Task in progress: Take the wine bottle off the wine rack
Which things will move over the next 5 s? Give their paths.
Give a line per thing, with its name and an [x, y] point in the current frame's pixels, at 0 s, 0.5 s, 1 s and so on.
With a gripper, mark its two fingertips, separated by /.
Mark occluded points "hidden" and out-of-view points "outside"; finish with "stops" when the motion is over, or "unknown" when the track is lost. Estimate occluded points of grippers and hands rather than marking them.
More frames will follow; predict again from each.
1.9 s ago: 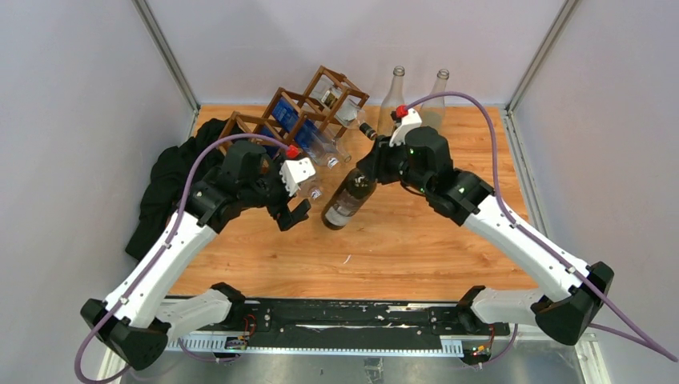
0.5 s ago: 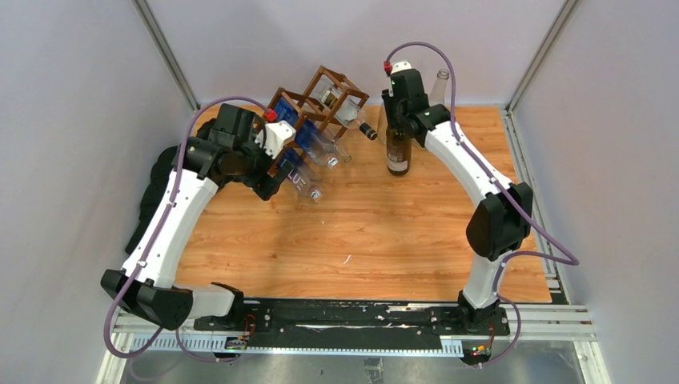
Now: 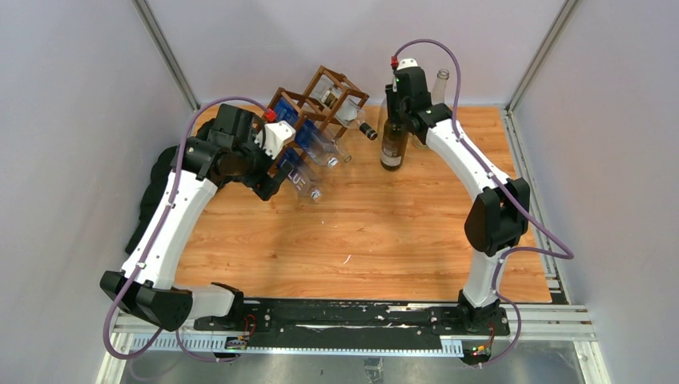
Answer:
blue square glass bottle: [306, 133] [306, 133] [306, 133] [306, 133] [306, 133] [305, 133] [304, 133] [308, 140] [319, 155] [326, 169] [334, 190]
robot's left gripper: [253, 167]/[278, 190] [253, 166]/[278, 189] [252, 157]/[277, 180] [252, 157]/[277, 180] [251, 159]/[276, 182] [250, 159]/[275, 183] [250, 159]/[274, 184] [250, 161]/[273, 186] [250, 164]/[273, 189] [252, 168]/[273, 194] [257, 178]/[274, 207]
robot's right gripper: [393, 112]/[402, 110] [387, 110]/[407, 107] [381, 99]/[414, 97] [328, 153]/[353, 149] [313, 157]/[336, 156] [304, 153]/[325, 155] [304, 154]/[319, 156] [310, 165]/[325, 167] [322, 182]/[337, 183] [331, 197]/[346, 198] [344, 214]/[359, 214]

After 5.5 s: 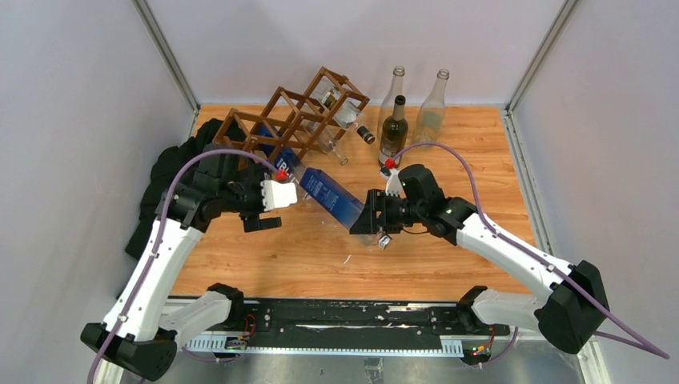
blue square glass bottle: [339, 203] [325, 222] [316, 226] [318, 221] [328, 206] [330, 206] [334, 209] [393, 190] [428, 150] [431, 134] [428, 129]
robot's left gripper: [270, 182]/[275, 218] [300, 200]/[292, 235] [298, 205]/[293, 231] [297, 204]/[293, 229] [302, 203]/[306, 229] [318, 207]/[323, 232] [320, 205]/[326, 237] [276, 164]/[297, 185] [258, 165]/[282, 187] [253, 163]/[277, 188] [252, 165]/[275, 191]
robot's right gripper: [351, 231]/[365, 231] [336, 247]/[350, 243] [325, 250]/[339, 244] [322, 246]/[340, 238] [343, 211]/[360, 196] [342, 203]/[356, 185] [337, 199]/[347, 183] [390, 177]/[413, 171] [428, 138]/[452, 139] [431, 123]/[453, 126] [428, 117]/[449, 120]

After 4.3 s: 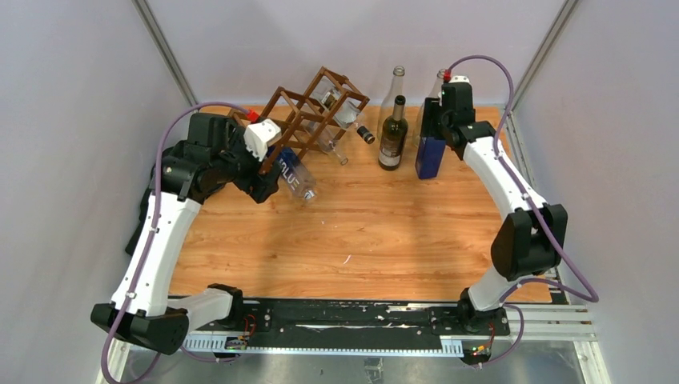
clear bottle with black cap: [344, 108] [344, 108] [344, 108] [344, 108] [344, 108] [344, 108] [343, 110] [342, 113] [342, 119] [354, 137] [353, 185]
robot's left gripper: [254, 164]/[278, 187] [252, 165]/[276, 191] [252, 166]/[275, 193] [252, 167]/[275, 192] [252, 166]/[276, 191] [252, 166]/[275, 191] [252, 167]/[276, 192] [252, 167]/[276, 193] [255, 169]/[277, 195] [263, 170]/[282, 198] [266, 169]/[279, 201]
robot's right gripper: [428, 127]/[450, 129] [430, 120]/[452, 122] [425, 114]/[446, 118] [437, 92]/[469, 101] [356, 110]/[384, 102] [345, 139]/[368, 129] [345, 135]/[369, 125] [350, 141]/[366, 134] [355, 147]/[362, 143] [365, 177]/[374, 175] [368, 193]/[377, 193]

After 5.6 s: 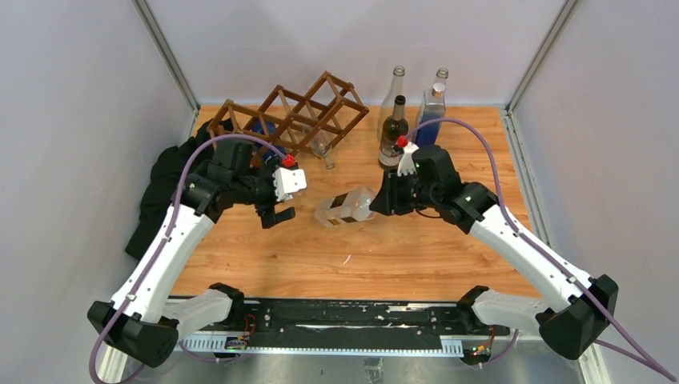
clear bottle with black cap: [348, 207] [317, 228] [311, 238] [309, 231] [308, 225] [308, 216] [308, 206] [311, 203] [309, 206] [342, 191] [410, 175]
robot's left gripper: [288, 182]/[294, 217] [297, 201]/[301, 235] [300, 220]/[299, 254] [299, 228]/[298, 261] [298, 220]/[302, 250] [297, 224]/[302, 246] [301, 215]/[310, 233] [313, 220]/[315, 237] [316, 227]/[313, 243] [306, 200]/[312, 228] [285, 198]/[294, 229]
robot's right gripper: [370, 207]/[378, 205] [344, 221]/[350, 217] [336, 225]/[342, 220] [335, 218]/[340, 212] [328, 213]/[335, 208] [324, 212]/[342, 200] [340, 212]/[360, 197] [315, 216]/[332, 200] [299, 210]/[308, 196] [329, 195]/[343, 184] [407, 166]/[431, 163]

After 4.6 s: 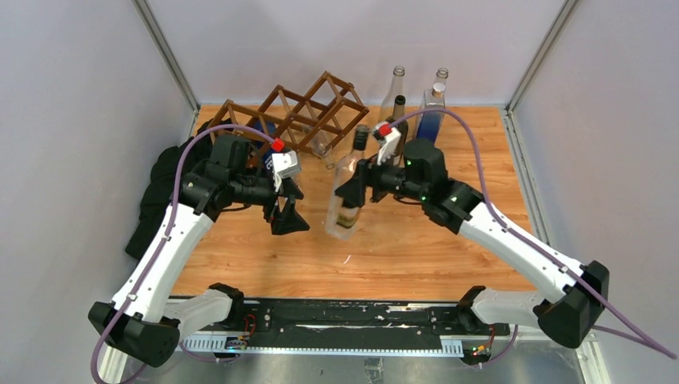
clear bottle with black cap: [347, 189] [420, 173] [438, 170] [443, 166] stops
blue square glass bottle: [275, 160] [275, 160] [275, 160] [275, 160] [275, 160] [275, 160] [275, 160] [275, 160] [275, 160] [276, 162] [286, 175]
robot's left gripper: [304, 198]/[310, 226] [284, 198]/[293, 229] [280, 197]/[289, 229] [279, 197]/[288, 229] [277, 188]/[288, 219] [257, 169]/[275, 197] [234, 170]/[253, 196] [239, 183]/[256, 209] stops
robot's right gripper: [337, 190]/[353, 179] [409, 165]/[433, 163] [426, 157]/[450, 159] [428, 152]/[454, 156] [433, 138]/[465, 145] [422, 118]/[457, 124] [307, 165]/[334, 158] [275, 173]/[299, 171] [271, 179]/[294, 179] [272, 178]/[287, 178] [281, 189]/[297, 189]

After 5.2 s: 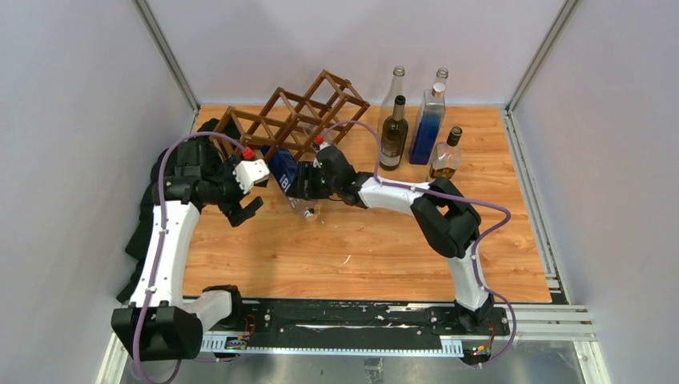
blue square glass bottle: [290, 179] [302, 194] [312, 205] [310, 213] [304, 223] [306, 235] [311, 225] [316, 203] [317, 192] [330, 190] [369, 174]
robot's left gripper: [240, 185]/[255, 213] [241, 186]/[254, 215] [249, 183]/[258, 214] [276, 195]/[271, 230] [291, 204]/[280, 236] [290, 214]/[284, 236] [292, 210]/[291, 235] [310, 203]/[314, 226] [322, 216]/[324, 234] [320, 209]/[323, 235] [285, 174]/[304, 198]
robot's right gripper: [287, 193]/[303, 194] [299, 205]/[314, 204] [318, 225]/[333, 225] [318, 235]/[332, 234] [315, 237]/[329, 234] [307, 248]/[320, 243] [328, 207]/[343, 198] [354, 187]/[367, 175] [325, 188]/[337, 175] [322, 184]/[332, 173] [370, 162]/[392, 154]

